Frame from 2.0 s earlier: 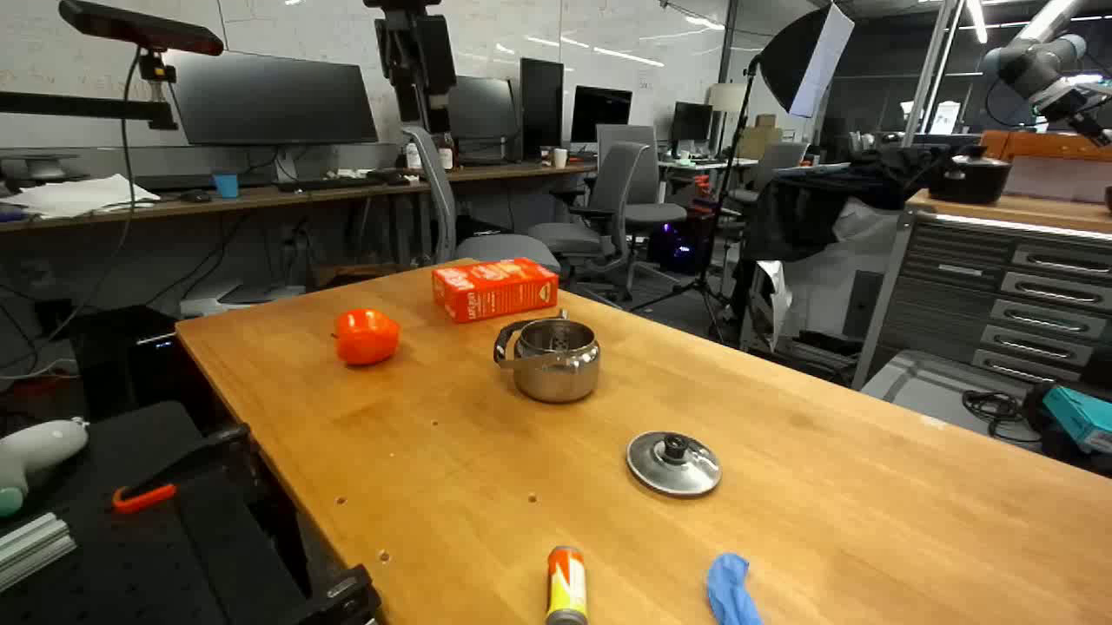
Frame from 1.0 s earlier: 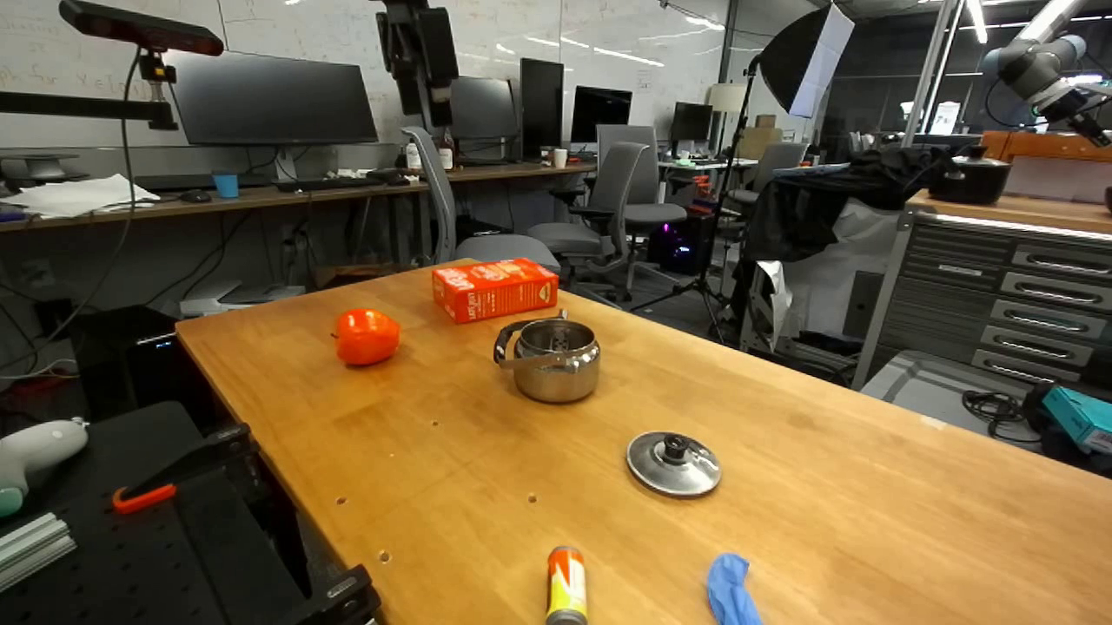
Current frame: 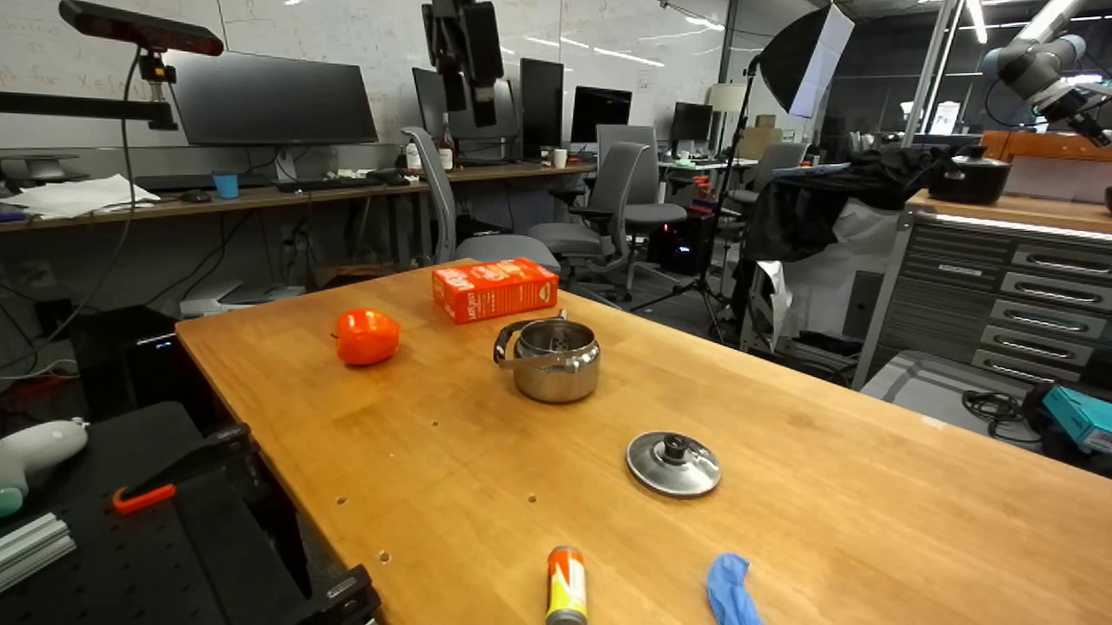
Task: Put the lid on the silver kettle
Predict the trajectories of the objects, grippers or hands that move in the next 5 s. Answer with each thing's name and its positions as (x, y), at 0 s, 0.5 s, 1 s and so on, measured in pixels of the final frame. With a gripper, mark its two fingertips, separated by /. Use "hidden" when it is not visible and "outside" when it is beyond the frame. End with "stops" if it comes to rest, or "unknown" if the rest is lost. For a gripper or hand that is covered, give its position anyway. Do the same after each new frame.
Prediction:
silver lid with black knob: (672, 464) (672, 464) (672, 464) (672, 464) (672, 464) (672, 464) (672, 464) (672, 464) (672, 464) (672, 464) (672, 441)
gripper: (487, 124)/(459, 111) (541, 133)/(515, 116) (609, 166)/(582, 146) (687, 213)/(658, 184) (718, 268)/(689, 233) (728, 315)/(701, 277) (715, 355)/(688, 314) (708, 397)/(682, 352) (711, 432)/(685, 384) (698, 461)/(673, 411) (687, 467)/(669, 435)

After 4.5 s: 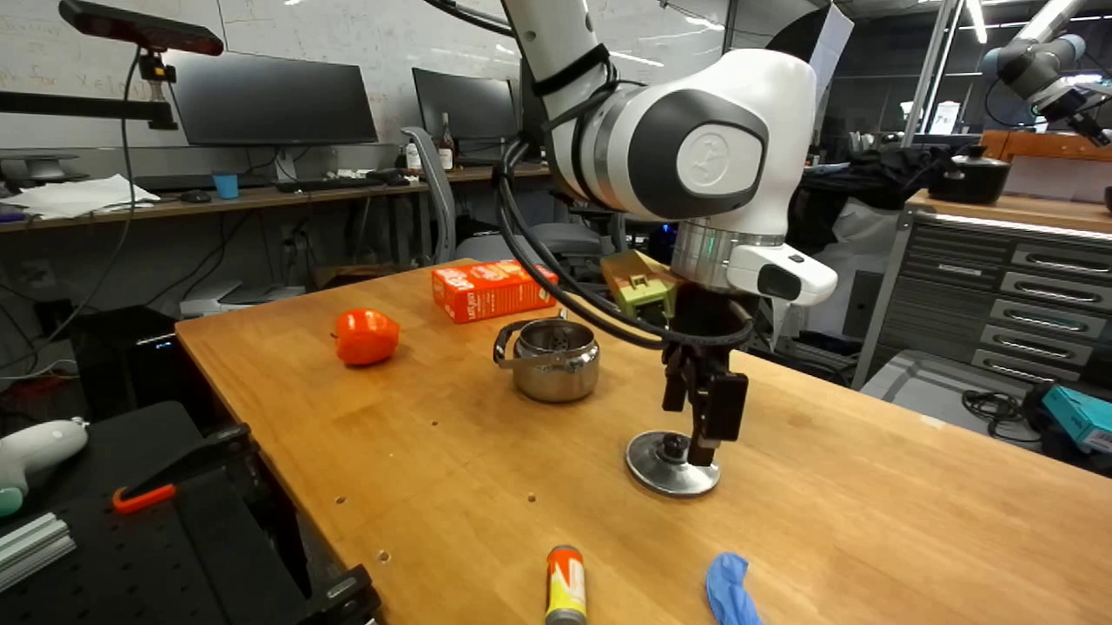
silver lid with black knob: (672, 464) (672, 439) (671, 415) (666, 385) (641, 330) (613, 331) (584, 331) (560, 331) (557, 328) stops
gripper: (698, 463)/(672, 413) (686, 466)/(669, 435) (680, 433)/(671, 420) (680, 380)/(670, 368) (651, 323)/(640, 315) (610, 310)/(599, 303) (586, 322)/(574, 316) (573, 322)/(560, 316) (568, 308)/(555, 303) (567, 321)/(553, 316) (560, 312)/(547, 306)

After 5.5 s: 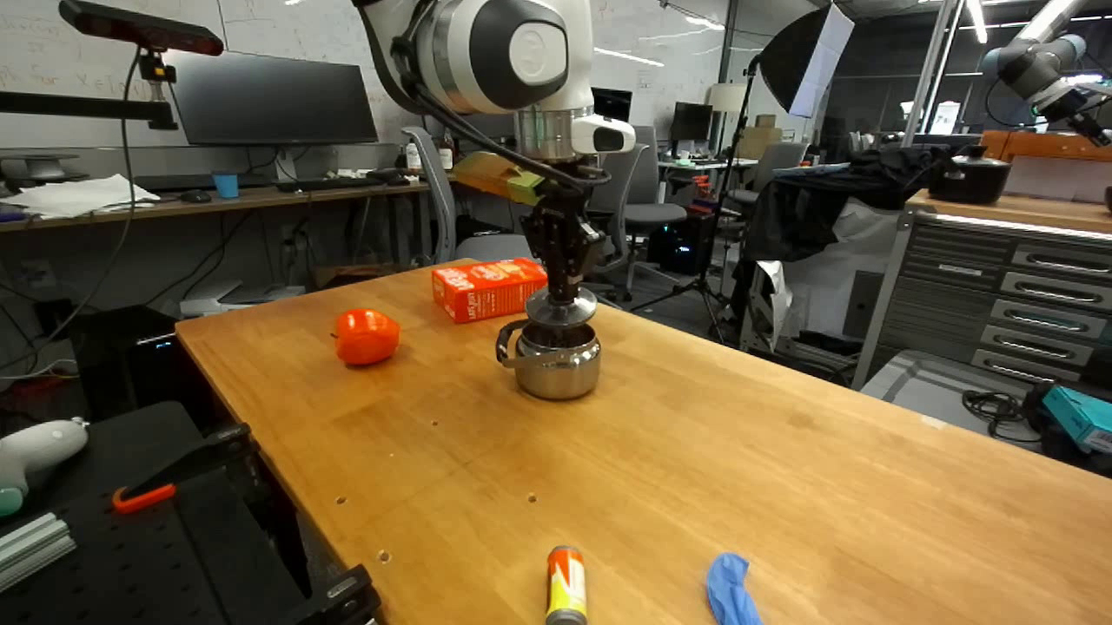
silver lid with black knob: (561, 306) (563, 319) (565, 333) (563, 333) (562, 332) (564, 330) (561, 332) (555, 335) stops
gripper: (570, 297)/(557, 291) (574, 312)/(560, 305) (577, 324)/(563, 318) (576, 323)/(561, 318) (573, 320)/(558, 316) (577, 319)/(561, 316) (571, 317)/(555, 314) (567, 325)/(552, 321) (565, 329)/(547, 322) (575, 312)/(531, 294) (584, 222)/(535, 208)

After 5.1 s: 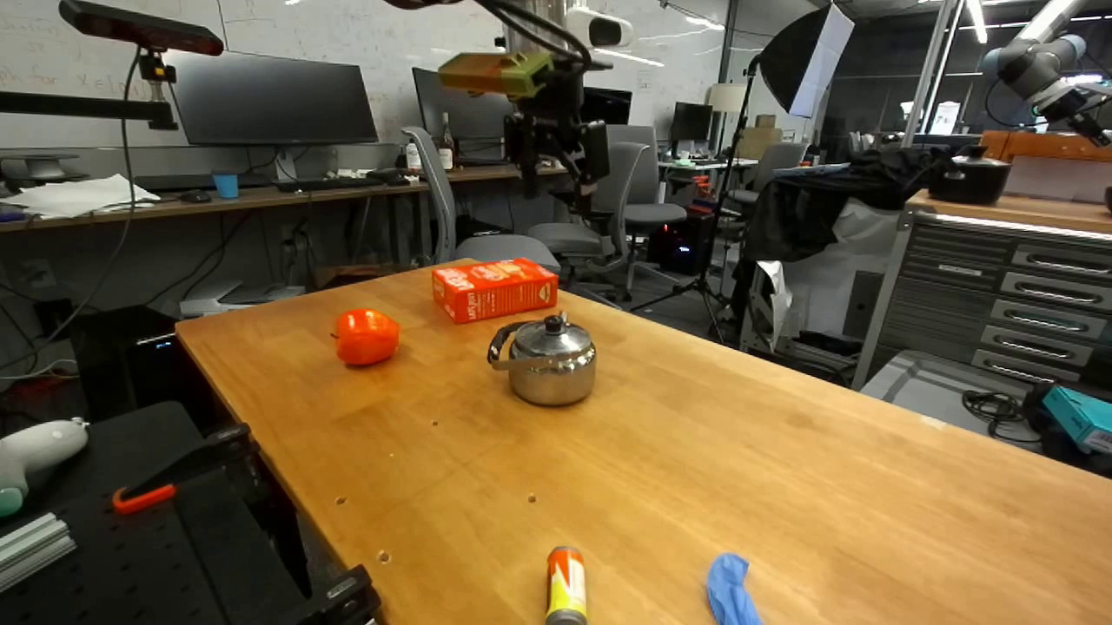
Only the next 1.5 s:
gripper: (582, 211)/(533, 198) (552, 157)/(502, 148) (504, 140)/(456, 135) (474, 130)/(426, 131)

